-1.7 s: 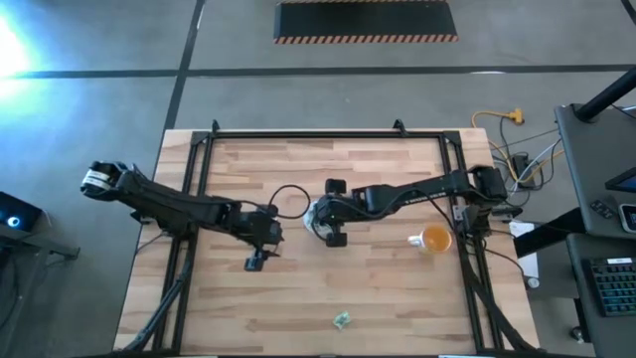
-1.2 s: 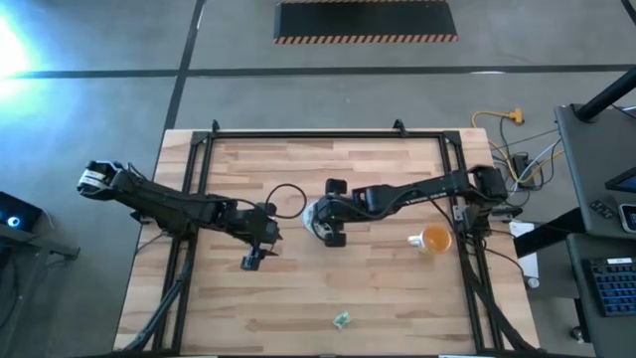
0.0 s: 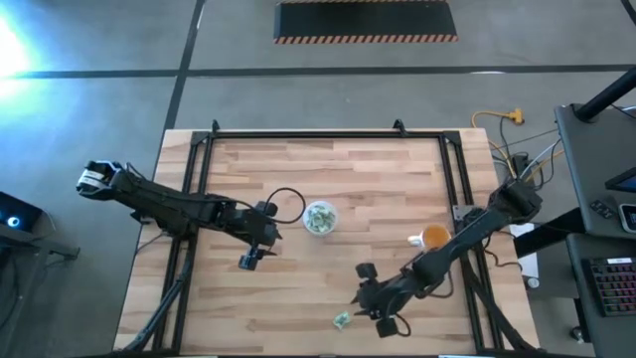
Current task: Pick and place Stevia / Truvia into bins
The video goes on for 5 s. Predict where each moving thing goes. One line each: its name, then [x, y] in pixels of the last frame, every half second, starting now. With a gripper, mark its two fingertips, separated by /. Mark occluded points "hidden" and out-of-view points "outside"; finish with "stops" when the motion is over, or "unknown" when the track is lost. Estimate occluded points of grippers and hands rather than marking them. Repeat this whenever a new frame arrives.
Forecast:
green and white sweetener packet: [342, 320] [342, 320] [342, 320] [342, 320] hidden hidden [336, 213] [321, 212] stops
robot's left gripper: [281, 240]/[277, 253] [281, 240]/[277, 253] [281, 240]/[277, 253] [281, 240]/[277, 253] [281, 240]/[277, 253] [286, 221]/[284, 236] [279, 187]/[281, 203] [276, 176]/[280, 190] [276, 177]/[280, 191] [276, 178]/[280, 192] [280, 181]/[285, 195]
robot's right gripper: [355, 314]/[352, 305] [349, 328]/[346, 320] [344, 322]/[342, 316] [345, 321]/[343, 316] [349, 309]/[349, 308] [347, 250]/[347, 250] [339, 206]/[339, 206] [323, 211]/[323, 211] [318, 217]/[318, 217] [321, 213]/[321, 213] [324, 217]/[323, 209]

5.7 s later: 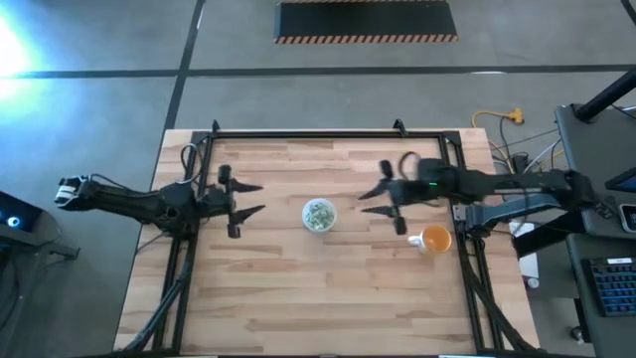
robot's left gripper: [264, 189]/[266, 204] [255, 197]/[256, 212] [251, 198]/[253, 213] [251, 200]/[253, 215] [252, 201]/[253, 216] [254, 202]/[255, 217] [256, 204]/[257, 219] stops
robot's right gripper: [359, 210]/[357, 200] [398, 213]/[396, 204] [403, 220]/[402, 211] [402, 219]/[400, 211] [400, 214]/[400, 206] stops

